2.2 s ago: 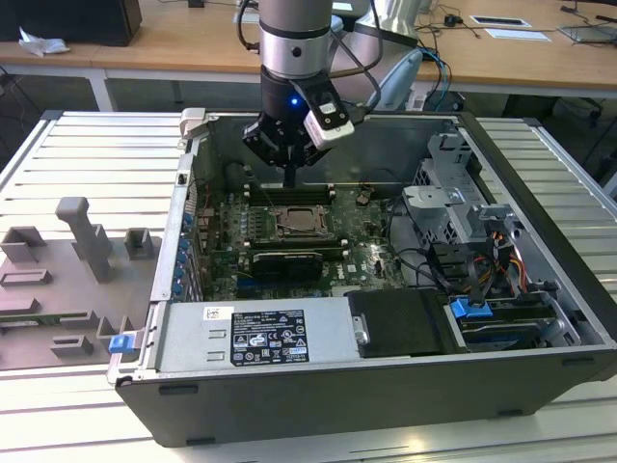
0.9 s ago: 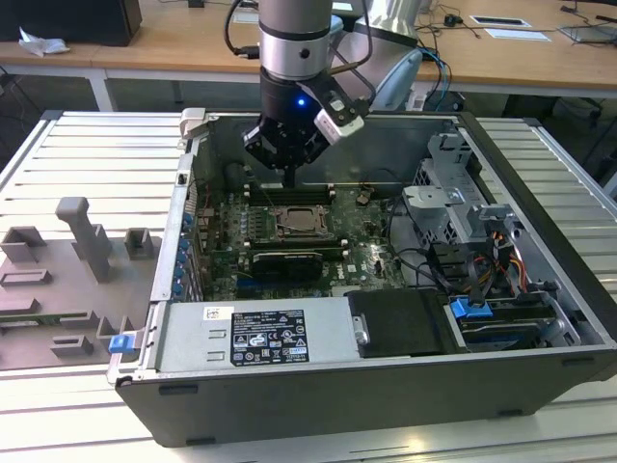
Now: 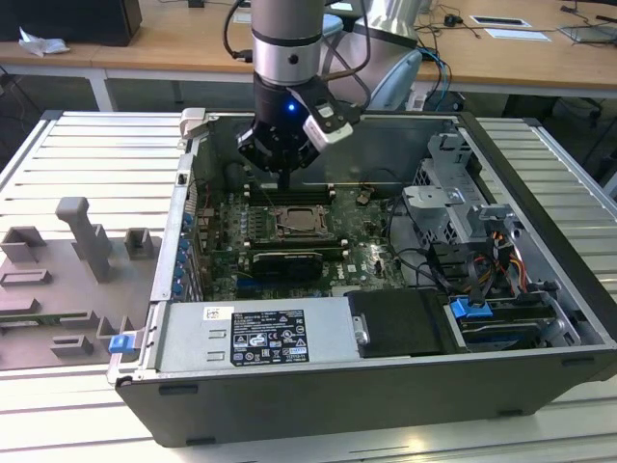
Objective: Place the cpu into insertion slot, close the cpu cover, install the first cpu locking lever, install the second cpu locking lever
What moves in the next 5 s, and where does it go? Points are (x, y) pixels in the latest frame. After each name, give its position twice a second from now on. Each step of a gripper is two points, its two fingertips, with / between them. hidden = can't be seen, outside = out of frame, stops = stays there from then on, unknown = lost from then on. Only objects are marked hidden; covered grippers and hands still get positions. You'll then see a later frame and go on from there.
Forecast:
gripper: (283, 191)/(283, 191) (275, 193)/(275, 193) (261, 194)/(260, 194) (254, 196)/(253, 196) (248, 194)/(248, 194) (247, 190)/(247, 190) (249, 189)/(249, 189) (254, 189)/(253, 189) stops

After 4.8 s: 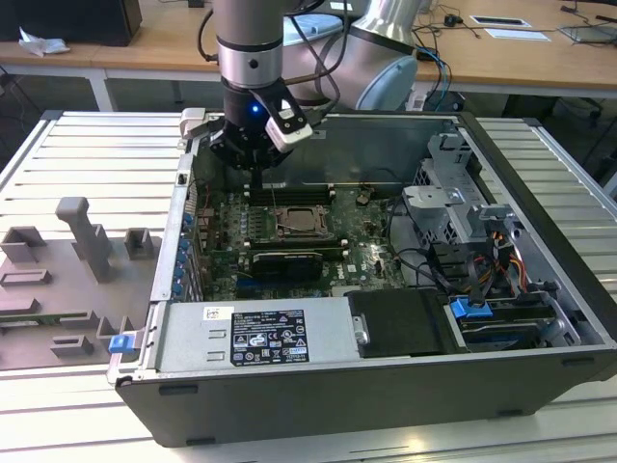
metal CPU locking lever: (272, 189) (272, 189) (272, 189) (272, 189) (272, 189) (272, 189) (272, 189) (273, 189) (276, 189) (284, 193) (295, 199)
gripper: (257, 189)/(256, 189) (258, 189)/(258, 189) (259, 189)/(259, 189) (260, 189)/(260, 189) (262, 189)/(261, 189) (263, 189)/(262, 189) (263, 190)/(262, 190) (266, 190)/(265, 190) (269, 191)/(268, 191) (273, 192)/(273, 192) (276, 193)/(276, 193)

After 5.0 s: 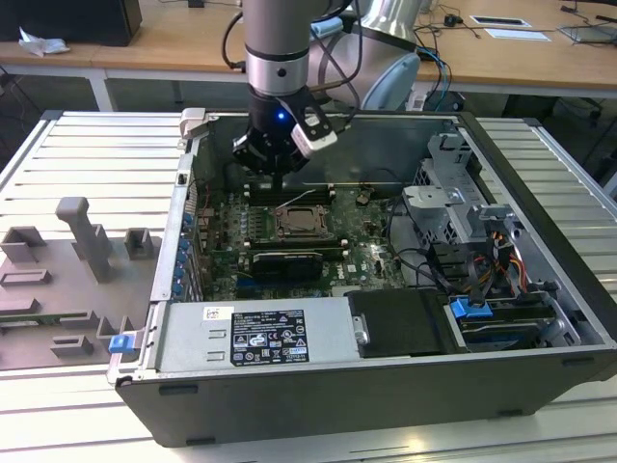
gripper: (276, 193)/(276, 193) (278, 193)/(278, 193) (281, 188)/(280, 188) (288, 193)/(288, 193) (291, 195)/(291, 195) (295, 197)/(295, 197) (299, 197)/(298, 197) (301, 198)/(301, 198) (304, 199)/(303, 199) stops

